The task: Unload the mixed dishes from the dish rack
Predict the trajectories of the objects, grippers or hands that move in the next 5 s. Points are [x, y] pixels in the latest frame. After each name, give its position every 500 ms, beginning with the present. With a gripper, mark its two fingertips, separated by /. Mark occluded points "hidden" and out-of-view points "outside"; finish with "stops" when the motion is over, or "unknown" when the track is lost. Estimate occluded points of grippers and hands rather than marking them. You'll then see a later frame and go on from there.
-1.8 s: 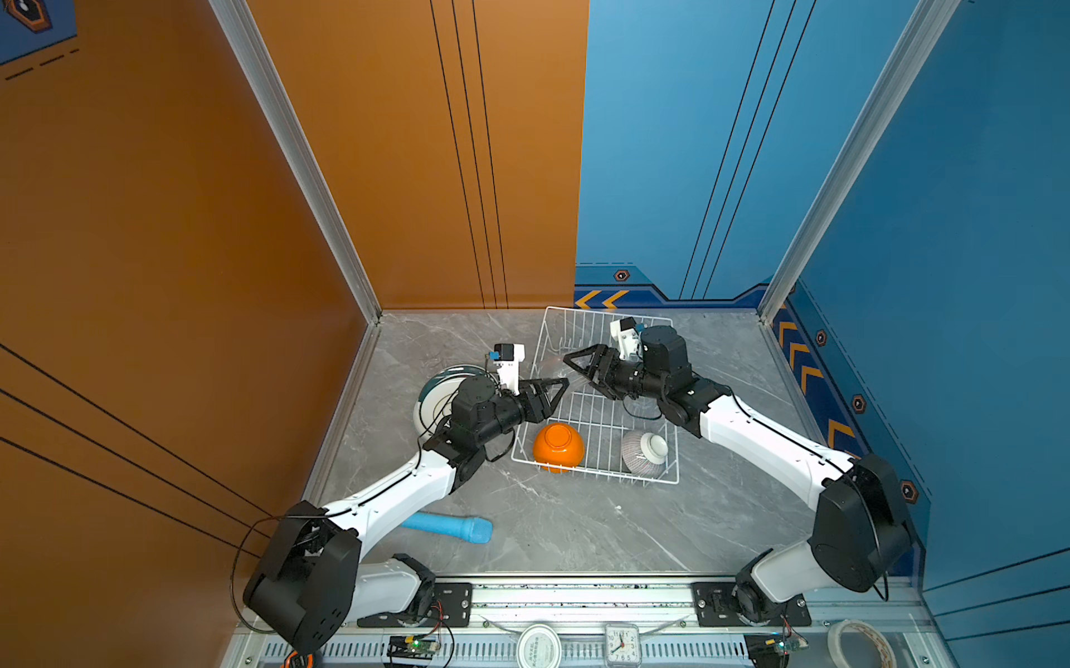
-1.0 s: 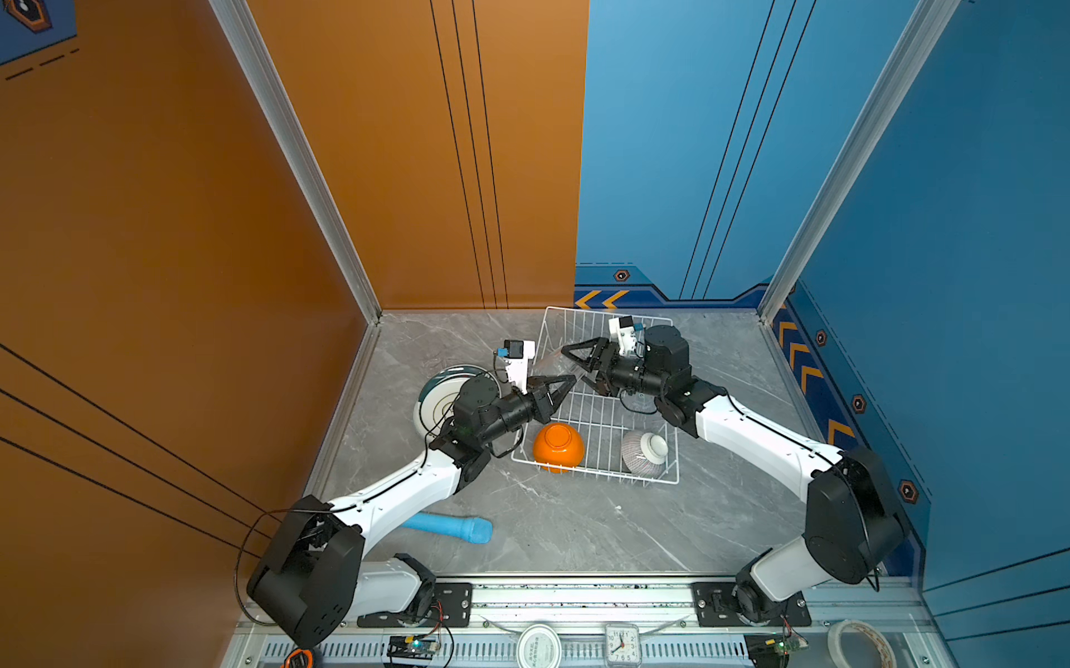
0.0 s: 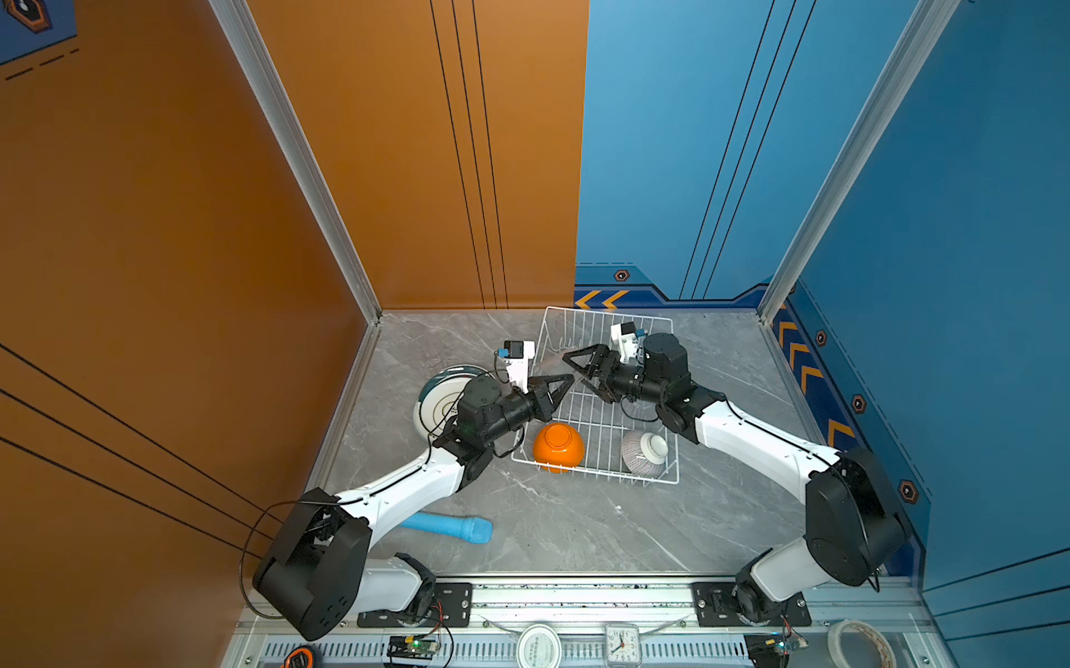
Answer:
clear drinking glass: [562, 367] [541, 356] [503, 339] [493, 336] [492, 341] [492, 344] [492, 344] [492, 344] hidden [492, 344] [492, 344]
robot's left gripper: [570, 377]/[572, 378] [546, 363]/[549, 363] [495, 339]/[498, 339] [483, 340]/[485, 340] [482, 346]/[484, 346] [475, 350]/[490, 350] [463, 329]/[501, 330] [458, 348]/[501, 346] [480, 376]/[522, 373] [489, 394]/[530, 391] [492, 396]/[531, 392]
robot's right gripper: [565, 357]/[578, 376] [592, 357]/[619, 368] [617, 379]/[650, 389] [628, 400]/[664, 409] [626, 404]/[662, 413] [624, 408]/[660, 416] [620, 409]/[655, 415] [617, 395]/[652, 401] [618, 398]/[648, 403] [613, 394]/[640, 399] [610, 393]/[637, 397]

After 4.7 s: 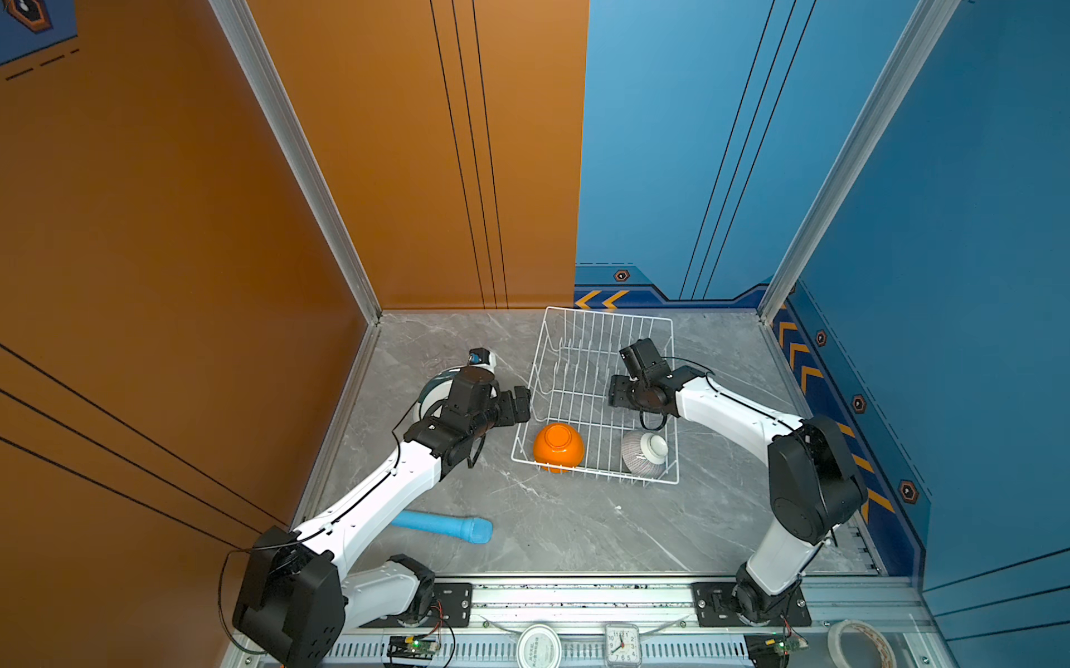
clear drinking glass: [607, 392] [607, 392] [607, 392] [606, 390] [602, 384] [597, 378] [595, 377] [591, 378] [586, 379] [575, 377] [563, 376]
robot's left gripper: [489, 397]/[529, 393] [494, 397]/[533, 393] [497, 399]/[536, 395] [505, 401]/[543, 397] [536, 401]/[571, 403] [568, 398]/[596, 405] [583, 392]/[605, 399] [599, 394]/[605, 396] [599, 390]/[602, 391] [590, 393]/[593, 394] [570, 379]/[573, 380]
robot's right gripper: [611, 394]/[638, 398] [608, 392]/[636, 396] [605, 391]/[632, 395] [605, 393]/[631, 400] [602, 378]/[623, 390] [595, 373]/[611, 387] [594, 370]/[608, 384] [593, 362]/[603, 378] [590, 367]/[602, 387] [591, 368]/[605, 389] [611, 376]/[631, 394]

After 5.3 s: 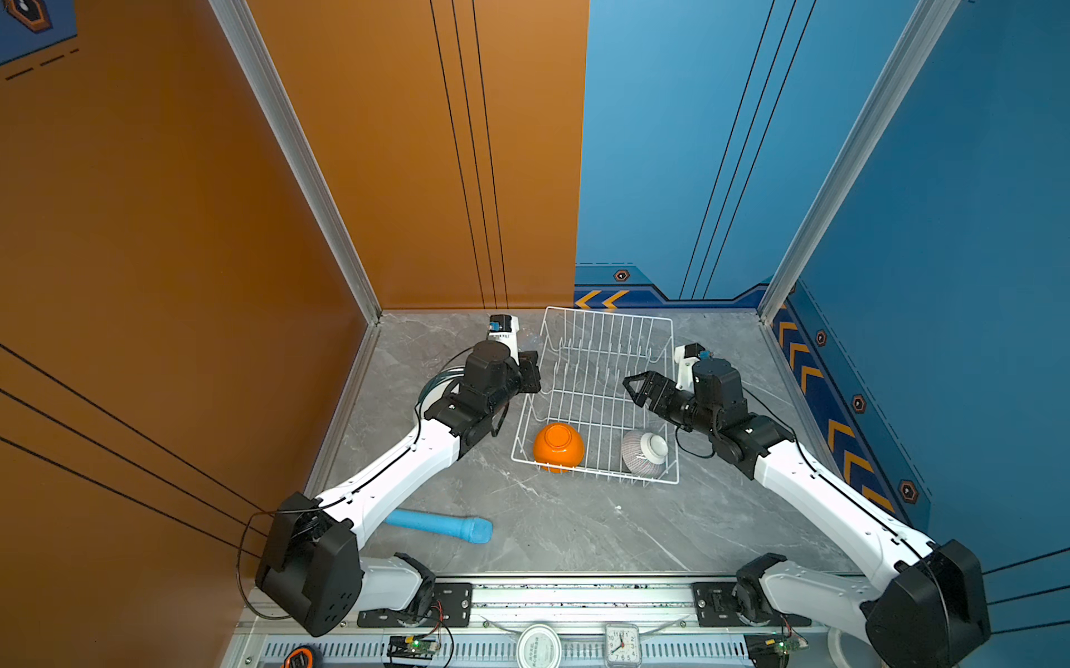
clear drinking glass: [532, 362] [517, 352] stops
robot's left gripper: [533, 354]/[536, 354] [507, 341]/[510, 340] [508, 342]/[510, 341] [511, 344]/[513, 344] [513, 349]/[516, 349] [511, 349]/[521, 349] [500, 345]/[530, 346] [494, 341]/[534, 341] [491, 367]/[534, 366] [467, 401]/[510, 397] [467, 414]/[509, 408]
robot's right gripper: [625, 382]/[652, 397] [638, 387]/[666, 402] [643, 394]/[671, 409] [649, 398]/[678, 413] [649, 400]/[678, 416] [649, 401]/[678, 417] [649, 401]/[678, 417] [642, 407]/[671, 423] [623, 424]/[655, 435] [599, 446]/[633, 453] [585, 442]/[619, 449]

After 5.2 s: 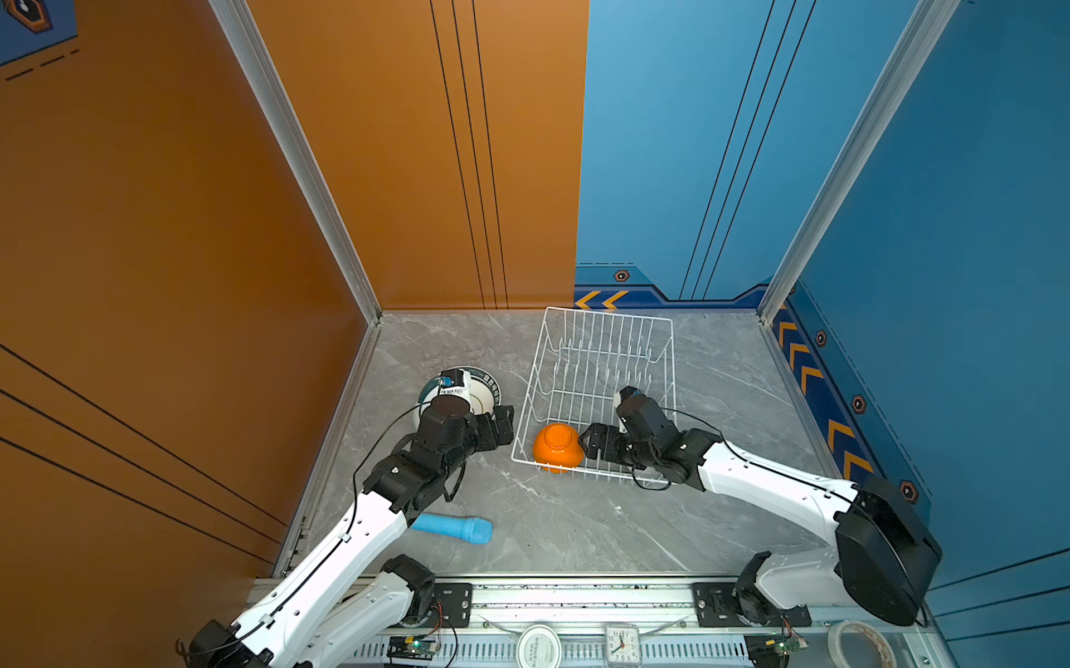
orange bowl: [558, 446] [557, 445] [553, 444] [551, 441] [549, 437] [548, 436] stops
robot's left gripper: [470, 415]/[511, 409] [471, 410]/[512, 404] [472, 403]/[511, 395] [475, 401]/[513, 393] [477, 402]/[515, 394] [479, 402]/[517, 394] [481, 401]/[519, 393] [483, 402]/[520, 394] [486, 402]/[523, 394] [492, 398]/[529, 390] [496, 396]/[533, 390]
robot's right gripper: [580, 441]/[613, 448] [562, 440]/[593, 448] [551, 437]/[580, 446] [549, 434]/[577, 444] [554, 425]/[576, 435] [558, 417]/[579, 428] [558, 423]/[580, 435] [552, 423]/[573, 434] [557, 417]/[572, 425] [567, 414]/[582, 422] [576, 417]/[592, 426]

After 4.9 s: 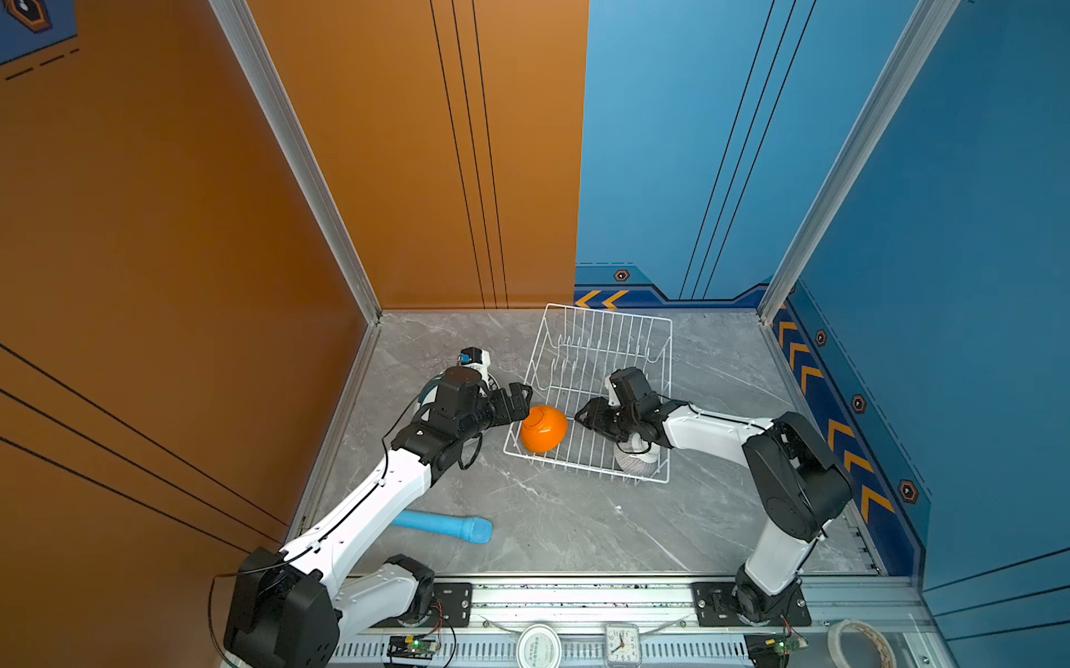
robot's right gripper: [577, 418]/[593, 426] [560, 415]/[581, 427] [555, 423]/[577, 435] [552, 422]/[569, 432] [542, 414]/[560, 427] [541, 411]/[552, 422] [543, 408]/[551, 417] [544, 401]/[549, 408] stops

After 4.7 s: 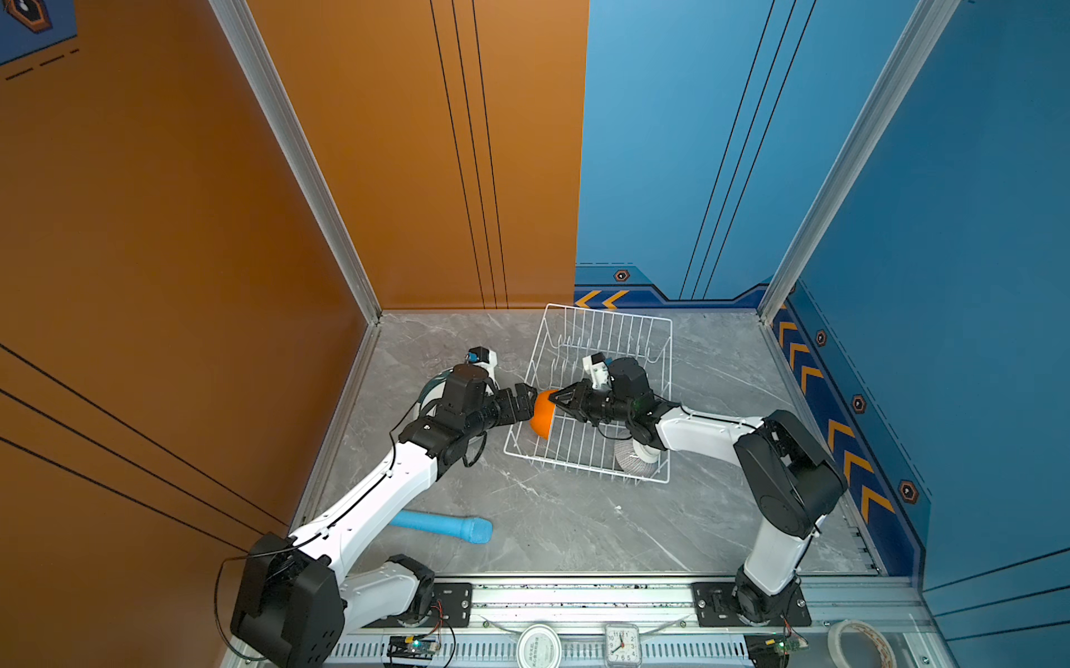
orange bowl: [543, 414] [542, 415] [540, 416] [540, 414] [543, 411] [572, 410] [578, 399] [535, 375] [500, 392] hidden hidden
robot's left gripper: [499, 398]/[536, 392] [499, 400]/[536, 394] [498, 400]/[536, 395] [498, 400]/[535, 395] [497, 401]/[535, 395] [497, 400]/[534, 395] [483, 397]/[523, 391] [438, 400]/[479, 385] [427, 404]/[469, 388] stops
robot's right gripper: [550, 397]/[553, 401] [540, 397]/[545, 401] [535, 397]/[541, 401] [531, 401]/[535, 403] [532, 403]/[535, 404] [570, 396]/[572, 397] [568, 401]/[570, 401] [520, 379]/[522, 379] [484, 414]/[486, 412] [481, 427]/[483, 425] [492, 420]/[495, 419]

